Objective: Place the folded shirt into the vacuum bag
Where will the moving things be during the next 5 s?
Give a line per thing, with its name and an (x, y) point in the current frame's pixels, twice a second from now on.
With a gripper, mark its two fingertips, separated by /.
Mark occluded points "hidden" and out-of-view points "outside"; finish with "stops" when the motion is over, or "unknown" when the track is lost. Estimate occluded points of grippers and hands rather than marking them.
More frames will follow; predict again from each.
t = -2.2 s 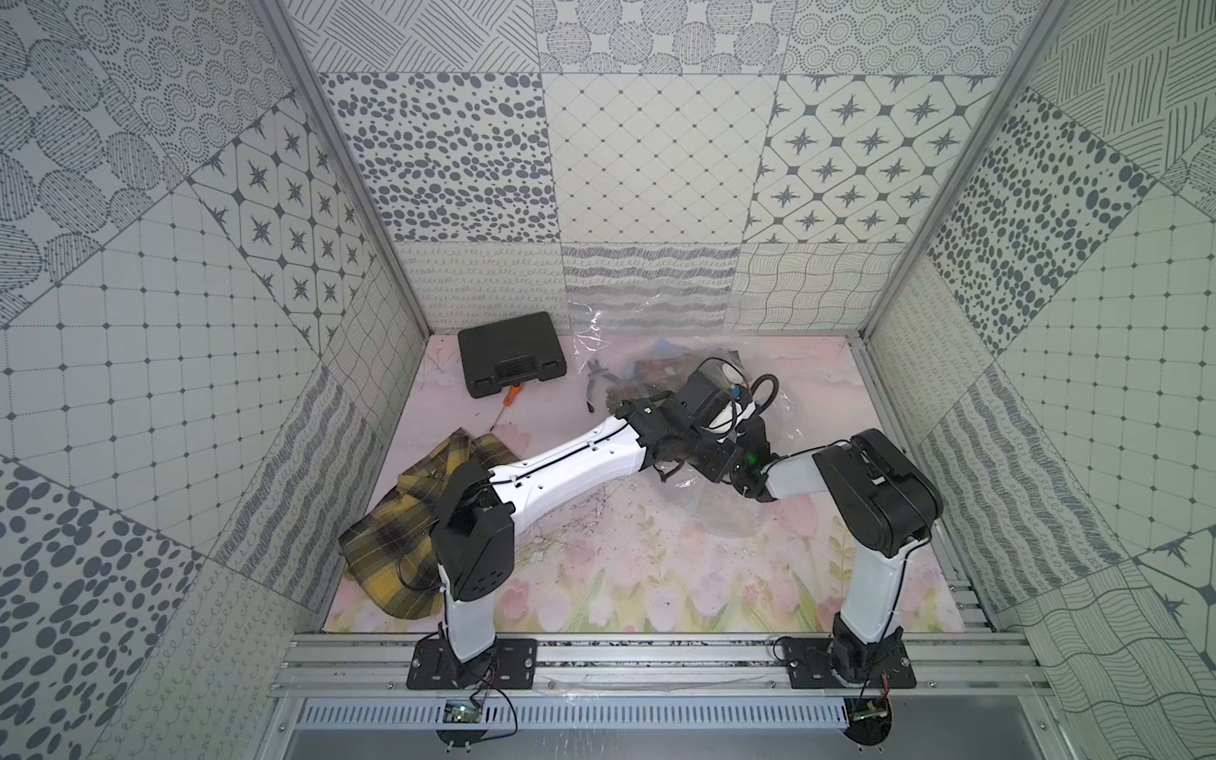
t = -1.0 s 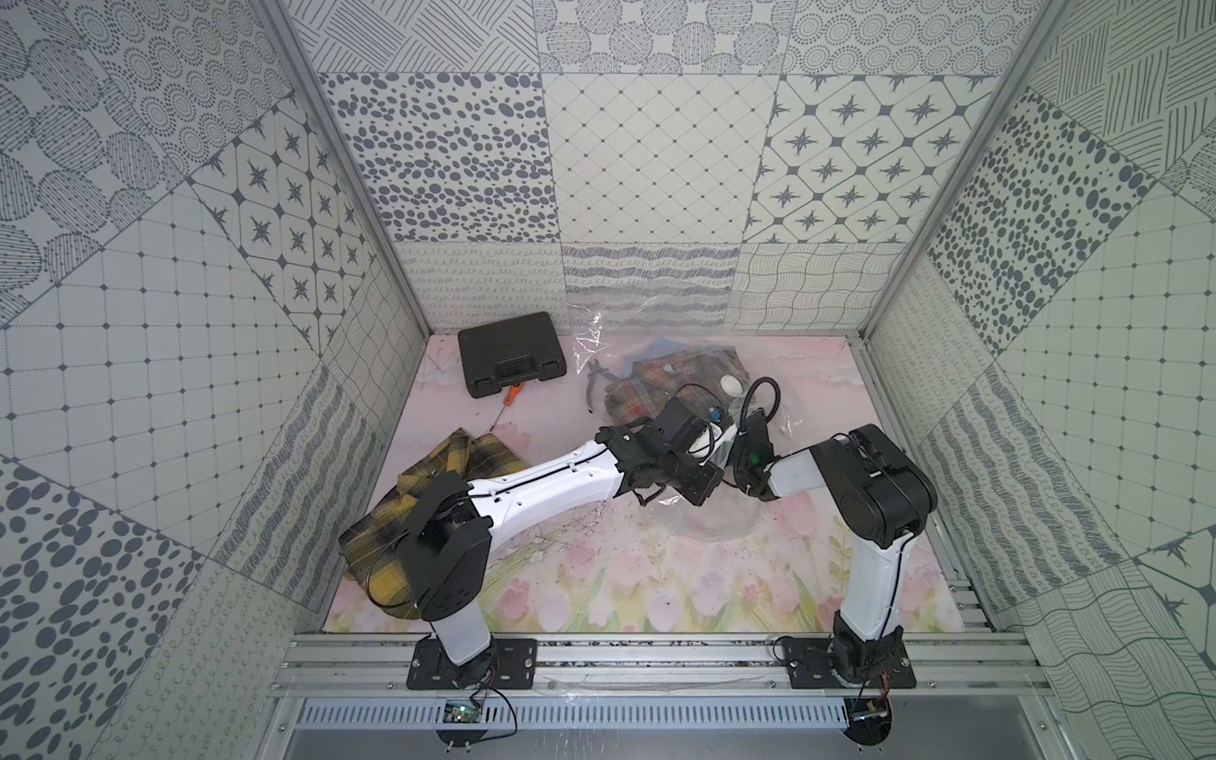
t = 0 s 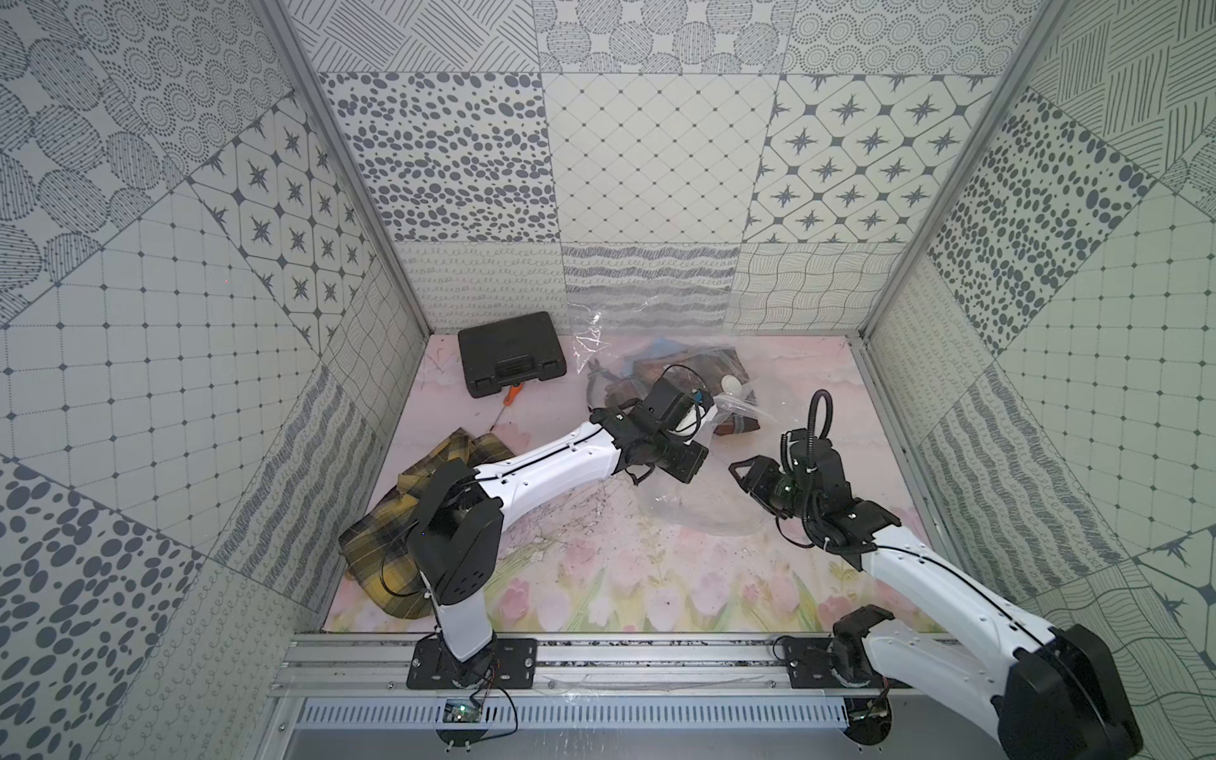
yellow plaid shirt: (428, 521) (428, 521) (428, 521) (428, 521) (428, 521) (441, 519) (470, 517) (510, 517) (545, 517) stops
robot's left gripper: (700, 463)/(701, 463) (701, 501)/(701, 501) (667, 524)/(687, 540) (583, 470)/(610, 475) (495, 505)/(540, 500) (508, 507)/(531, 503) (544, 493)/(547, 493) (583, 487)/(586, 487) (613, 511)/(638, 519) (553, 507)/(579, 504) (543, 533)/(567, 528)
robot's right gripper: (730, 468)/(744, 480) (755, 421)/(774, 432) (725, 423)/(747, 430) (644, 431)/(666, 432) (616, 422)/(639, 421) (643, 422)/(664, 425) (668, 427)/(686, 435) (665, 425)/(684, 431) (635, 445)/(656, 448) (613, 482)/(641, 483) (590, 498)/(617, 496)

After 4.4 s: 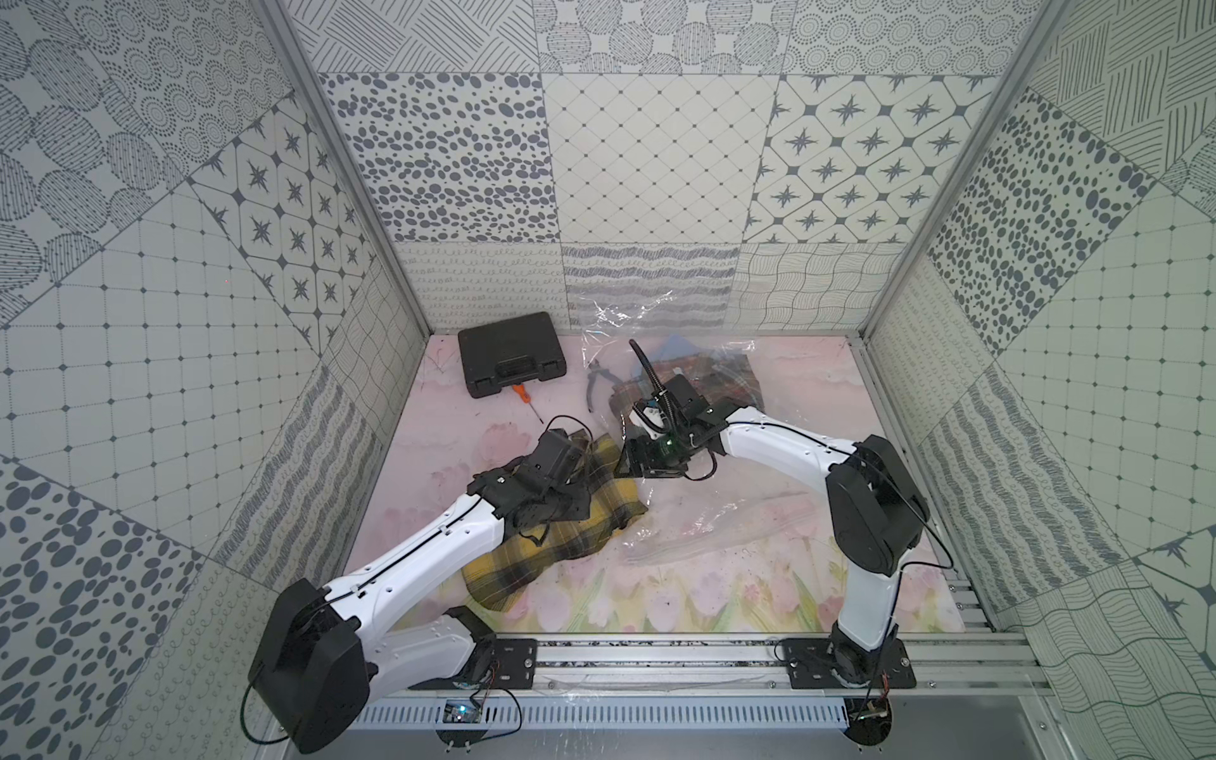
yellow plaid shirt: (549, 519) (547, 518) (556, 512) (597, 495) (624, 488) stops
robot's left gripper: (563, 499)/(588, 498) (543, 531)/(567, 527) (547, 520)/(570, 515) (535, 484)/(559, 480) (537, 510)/(569, 504) (544, 534)/(569, 527) (552, 536)/(575, 529) (529, 505)/(558, 494) (551, 492)/(560, 489) (551, 492)/(552, 491) (534, 513)/(554, 503)
robot's right gripper: (615, 475)/(642, 476) (594, 493)/(622, 493) (598, 503)/(603, 502) (620, 473)/(624, 472) (677, 481)/(695, 482) (686, 485)/(711, 491) (669, 490)/(691, 494) (685, 475)/(712, 479) (689, 464)/(700, 464) (679, 444)/(679, 443) (671, 455)/(697, 455)

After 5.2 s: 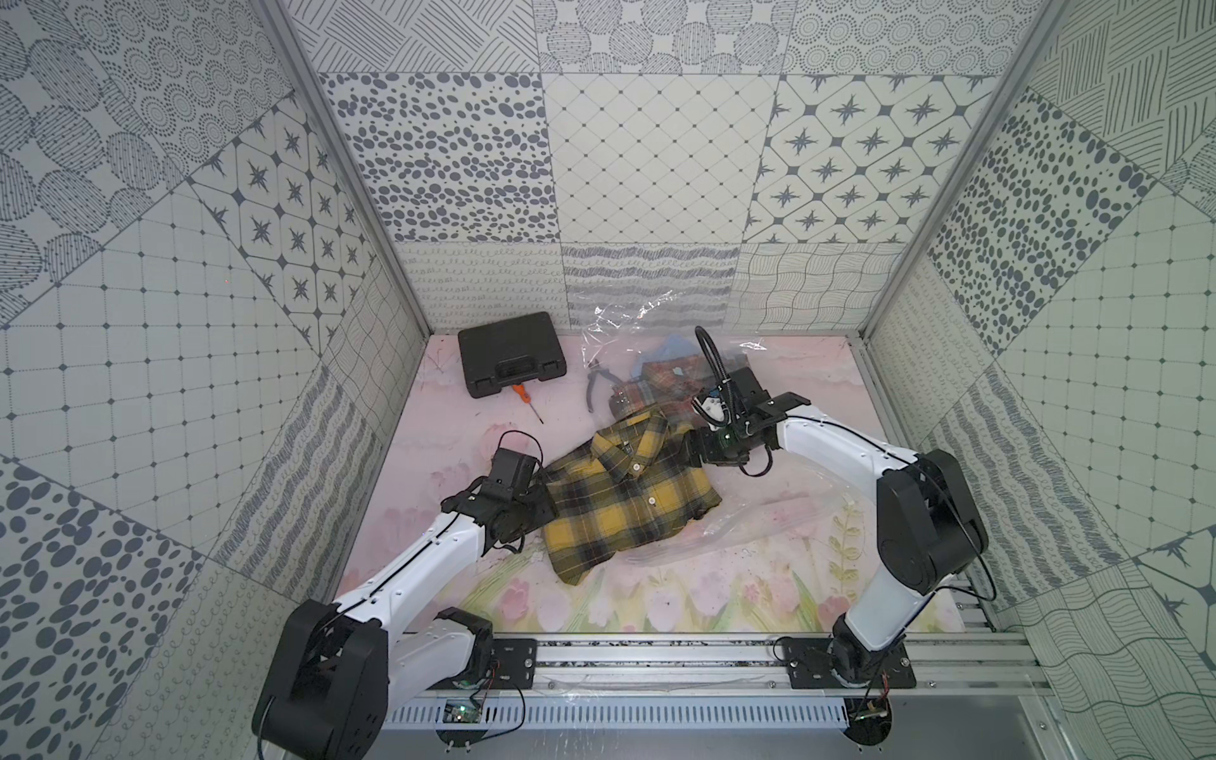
robot's left gripper: (527, 519)/(552, 505) (495, 504)/(518, 488) (460, 520)/(478, 501) (462, 526)/(479, 506) (491, 523)/(511, 502) (525, 505)/(544, 489) (538, 490)/(543, 487) (548, 483)/(552, 480) (559, 480)/(559, 480) (588, 470)/(588, 470) (587, 474)/(599, 470)
robot's right gripper: (676, 462)/(705, 462) (591, 481)/(624, 467) (532, 504)/(562, 490) (548, 498)/(553, 495) (575, 461)/(577, 461) (582, 456)/(583, 456) (581, 459)/(582, 459) (581, 460)/(582, 459) (579, 458)/(580, 458) (583, 454)/(584, 454) (584, 447)/(584, 447)

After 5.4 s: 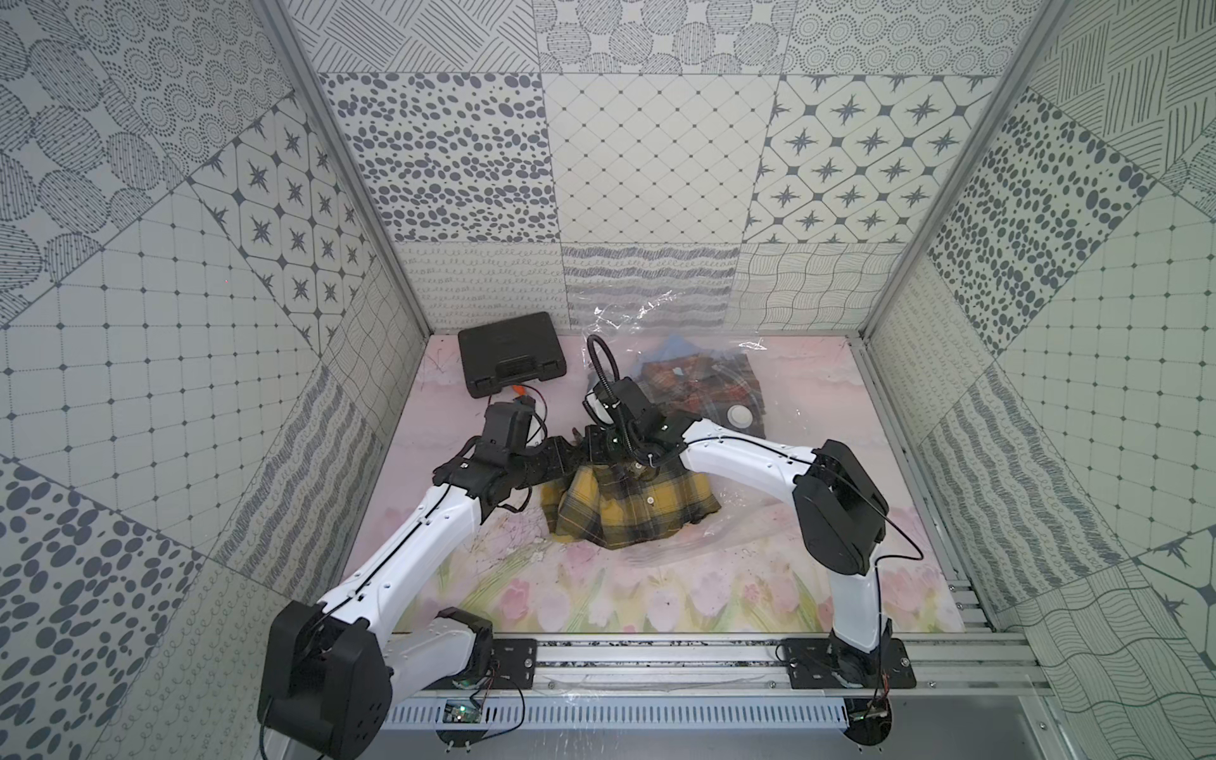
yellow plaid shirt: (629, 492) (614, 492) (616, 492) (618, 492) (619, 492) (605, 497) (591, 502) (578, 509) (578, 507) (576, 498) (627, 432)
robot's left gripper: (557, 459)/(576, 453) (502, 458)/(522, 447) (541, 498)/(561, 490) (581, 510)/(600, 505) (582, 521)/(600, 516) (564, 521)/(582, 516) (559, 509)/(575, 503) (493, 480)/(512, 471) (456, 462)/(476, 452) (444, 457)/(465, 447) (481, 467)/(503, 459)
robot's right gripper: (576, 452)/(577, 452) (534, 500)/(551, 497) (622, 429)/(646, 431) (674, 471)/(705, 474) (668, 479)/(672, 479) (650, 460)/(654, 459) (587, 492)/(591, 490) (553, 521)/(587, 506) (550, 547)/(584, 516) (572, 526)/(577, 521) (611, 430)/(617, 430)

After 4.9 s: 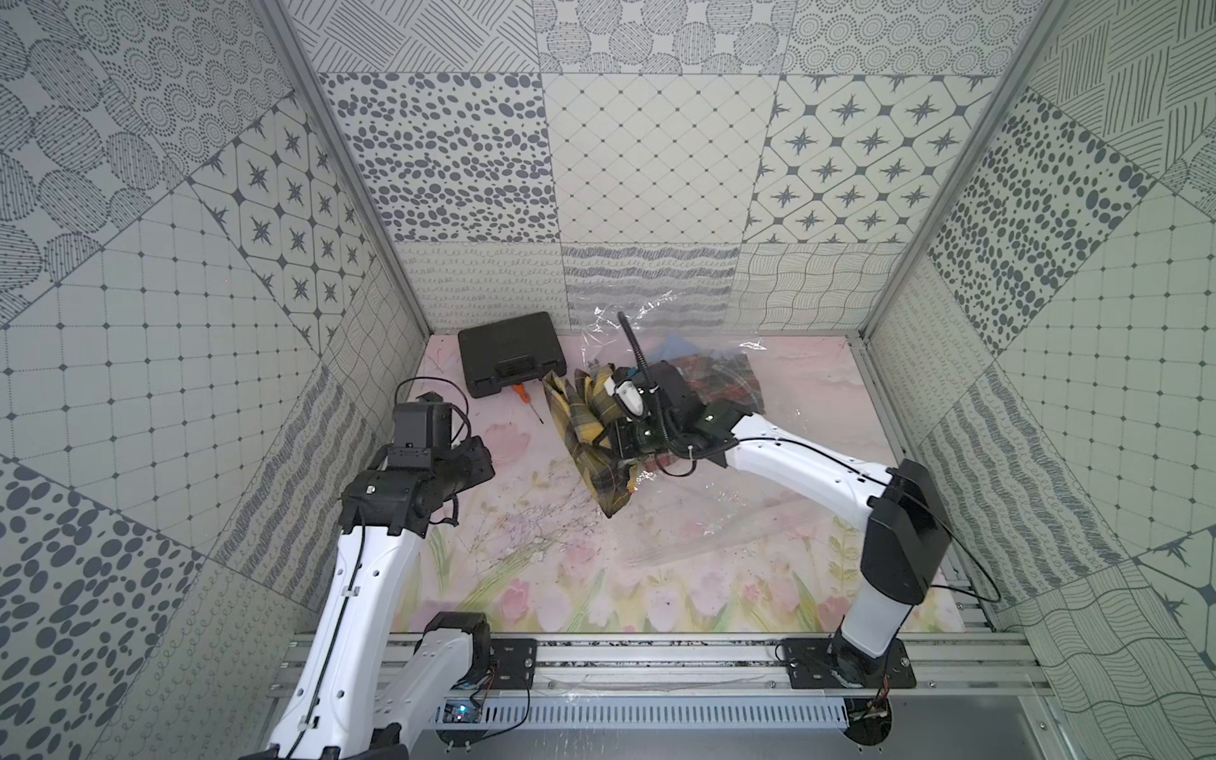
yellow plaid shirt: (600, 433) (732, 426) (784, 438) (806, 447) (811, 487) (765, 524) (742, 505) (734, 497) (725, 499) (730, 501) (737, 503)
robot's left gripper: (465, 463)/(487, 454) (586, 481)/(609, 488) (702, 507)/(723, 533) (729, 514)/(741, 538) (721, 502)/(721, 502) (719, 432)/(719, 432) (720, 432)/(720, 432) (730, 427)/(731, 427) (732, 426)/(733, 426) (728, 432)/(729, 433) (746, 440)/(746, 440)
robot's right gripper: (593, 447)/(600, 446) (720, 434)/(727, 436) (779, 445)/(786, 449) (793, 455)/(800, 458) (801, 487)/(808, 491) (750, 543)/(758, 542) (741, 516)/(749, 514) (730, 513)/(737, 512) (702, 495)/(722, 493) (749, 500)/(780, 510) (759, 544)/(785, 561)

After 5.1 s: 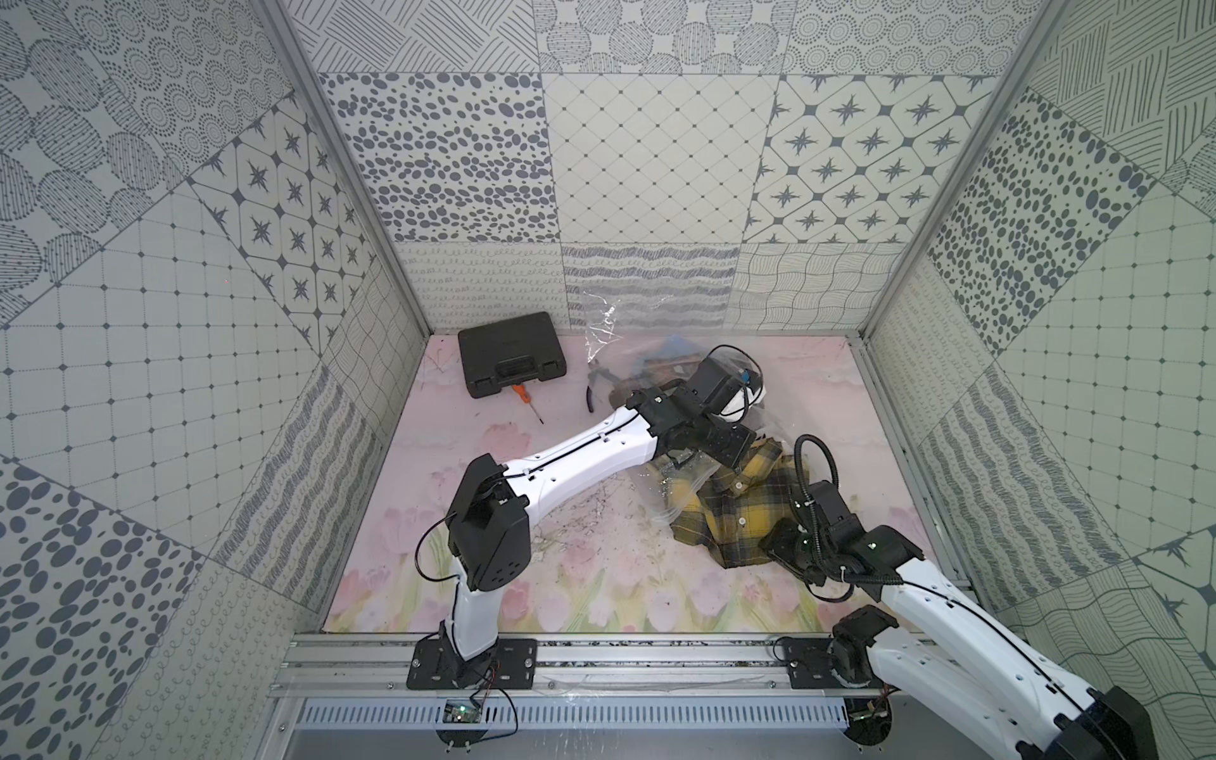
yellow plaid shirt: (739, 503) (727, 502) (723, 501) (715, 485) (709, 479) (707, 480) (706, 467) (718, 465) stops
robot's left gripper: (748, 447)/(748, 447) (738, 470)/(738, 470) (749, 476)/(750, 476) (747, 486)/(748, 486) (743, 488)/(744, 488) (748, 483)/(748, 483) (740, 486)/(740, 486) (734, 479)/(734, 479) (723, 511)/(734, 517) (648, 516)/(673, 522) (600, 548)/(627, 542)
robot's right gripper: (761, 545)/(779, 557) (756, 503)/(770, 512) (747, 514)/(754, 520) (744, 474)/(747, 476) (731, 466)/(749, 481) (724, 502)/(732, 509) (711, 470)/(721, 481) (731, 500)/(752, 517) (818, 475)/(843, 506) (830, 465)/(844, 500) (822, 465)/(828, 488)

